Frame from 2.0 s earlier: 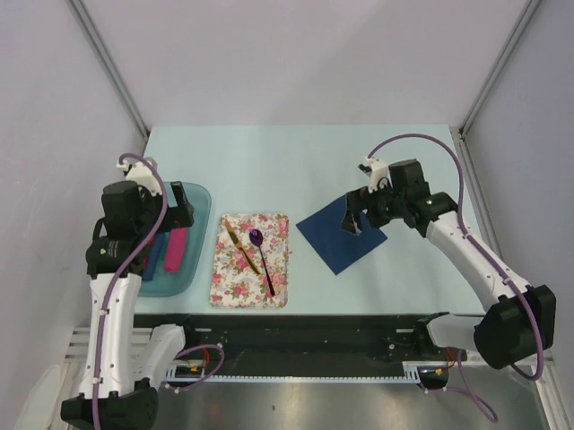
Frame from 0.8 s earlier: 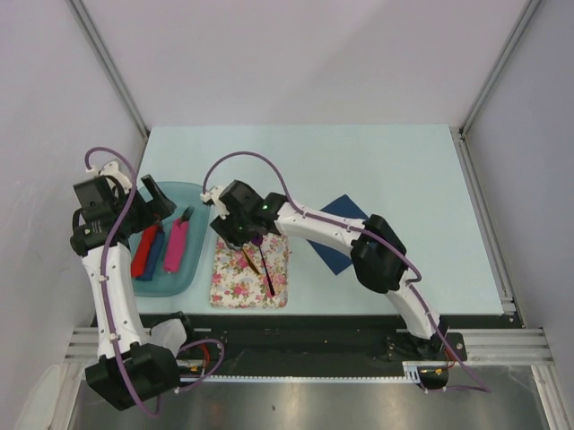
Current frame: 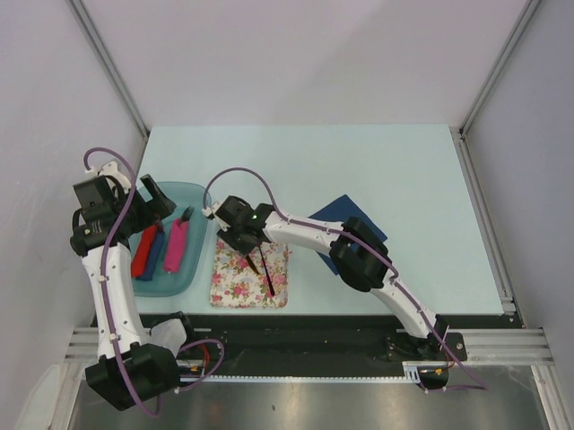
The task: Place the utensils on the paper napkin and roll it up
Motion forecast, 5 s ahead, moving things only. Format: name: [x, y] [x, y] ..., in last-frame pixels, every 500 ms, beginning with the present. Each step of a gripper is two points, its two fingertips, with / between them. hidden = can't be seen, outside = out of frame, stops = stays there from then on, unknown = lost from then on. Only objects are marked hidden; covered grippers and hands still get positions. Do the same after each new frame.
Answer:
gold knife: [241, 246] [241, 246] [245, 251] [242, 250] [241, 254] [241, 254] [244, 254] [245, 251] [270, 234] [336, 211] [348, 213]
robot's left gripper: [145, 220]/[173, 204] [143, 220]/[171, 204] [142, 219]/[169, 203] [141, 219]/[169, 203] [140, 218]/[168, 202] [139, 218]/[167, 202] [139, 217]/[167, 201] [139, 217]/[167, 201] [137, 212]/[166, 196] [139, 188]/[169, 178] [150, 181]/[179, 173]
robot's right gripper: [241, 254]/[246, 248] [242, 252]/[244, 250] [246, 253]/[248, 251] [245, 236]/[245, 236] [234, 255]/[247, 245] [239, 262]/[247, 256] [247, 256]/[247, 256] [248, 254]/[248, 254] [271, 234]/[271, 234] [336, 209]/[336, 209] [351, 214]/[351, 214]

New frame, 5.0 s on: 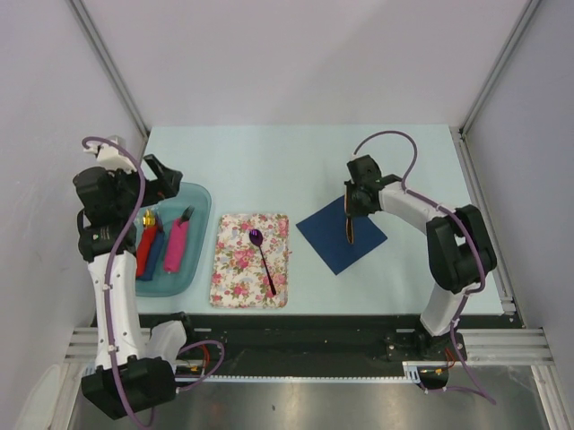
purple spoon: [262, 257] [262, 257] [262, 257] [262, 257] [262, 257] [262, 257] [262, 257] [262, 257] [262, 257] [274, 248] [325, 204]
robot's right gripper: [351, 214]/[351, 214] [347, 217]/[347, 217] [343, 220]/[343, 220] [341, 221]/[341, 221] [340, 220]/[340, 220] [334, 220]/[344, 221] [306, 200]/[320, 198] [260, 252]/[269, 246] [259, 253]/[266, 249] [263, 248]/[263, 248] [328, 196]/[328, 196]

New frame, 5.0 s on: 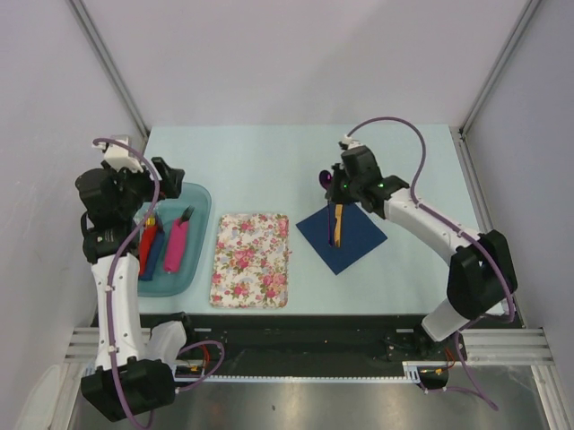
purple spoon: [327, 202] [346, 216] stops
robot's left gripper: [151, 171]/[182, 170] [158, 170]/[187, 168] [159, 172]/[188, 170] [160, 174]/[189, 173] [160, 174]/[189, 173] [180, 170]/[210, 182] [266, 204]/[280, 234] [268, 209]/[287, 232] [271, 213]/[290, 234] [273, 214]/[291, 235] [276, 218]/[293, 238]
robot's right gripper: [328, 196]/[328, 196] [349, 209]/[349, 209] [348, 207]/[348, 207] [349, 208]/[349, 208] [347, 208]/[350, 209] [349, 181]/[370, 186] [360, 219]/[373, 219] [351, 236]/[358, 235] stops

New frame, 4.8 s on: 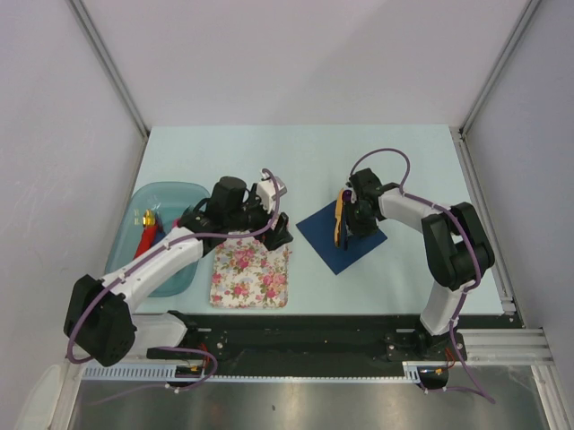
gold knife: [338, 217] [338, 217] [338, 217] [338, 217] [338, 217] [338, 217] [338, 218] [338, 221] [338, 228] stops
purple spoon: [346, 216] [346, 216] [345, 216] [344, 216] [344, 216] [345, 216] [346, 217] [346, 220] [346, 227] stops
robot's left gripper: [275, 217]/[292, 238] [276, 217]/[294, 237] [277, 216]/[295, 236] [281, 221]/[296, 241] [313, 257]/[313, 270] [336, 266]/[334, 277] [340, 267]/[339, 272] [340, 275]/[340, 275] [351, 272]/[351, 272] [348, 257]/[348, 257] [348, 251]/[348, 251]
robot's right gripper: [348, 238]/[359, 237] [351, 238]/[358, 238] [349, 239]/[358, 238] [347, 239]/[358, 238] [343, 235]/[360, 232] [361, 224]/[376, 227] [366, 226]/[380, 230] [367, 227]/[380, 231] [366, 227]/[379, 232] [369, 230]/[377, 234] [363, 244]/[371, 247]

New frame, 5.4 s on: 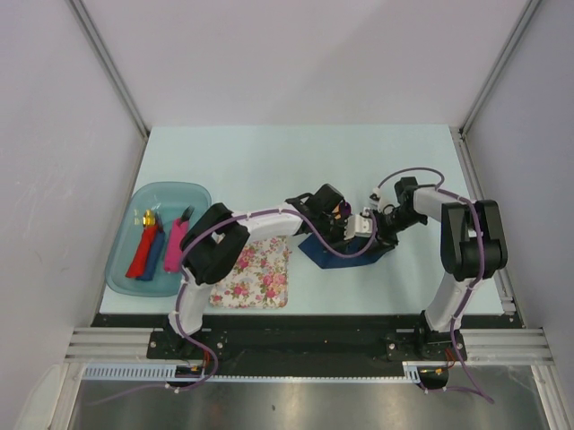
robot's left gripper: [346, 249]/[346, 252] [341, 243]/[342, 252] [339, 247]/[341, 251] [338, 249]/[338, 250] [336, 251]/[337, 252] [319, 240]/[326, 248] [314, 245]/[318, 248] [341, 265]/[342, 266] [338, 267]/[340, 268] [337, 262]/[339, 263] [336, 263]/[338, 263]

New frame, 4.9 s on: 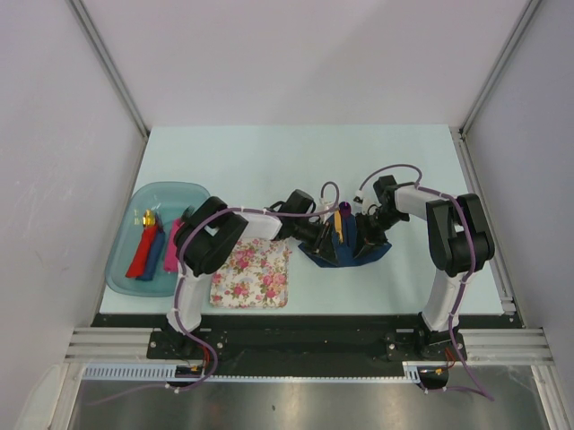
robot's left gripper: [336, 263]/[338, 263] [335, 263]/[338, 263] [335, 262]/[338, 263] [320, 246]/[330, 248] [297, 237]/[311, 241] [306, 244]/[318, 246] [317, 241]/[328, 242] [306, 246]/[316, 245] [310, 246]/[310, 246] [324, 241]/[324, 241] [340, 237]/[340, 237]
robot's right gripper: [354, 257]/[355, 257] [348, 251]/[349, 252] [342, 251]/[343, 251] stops

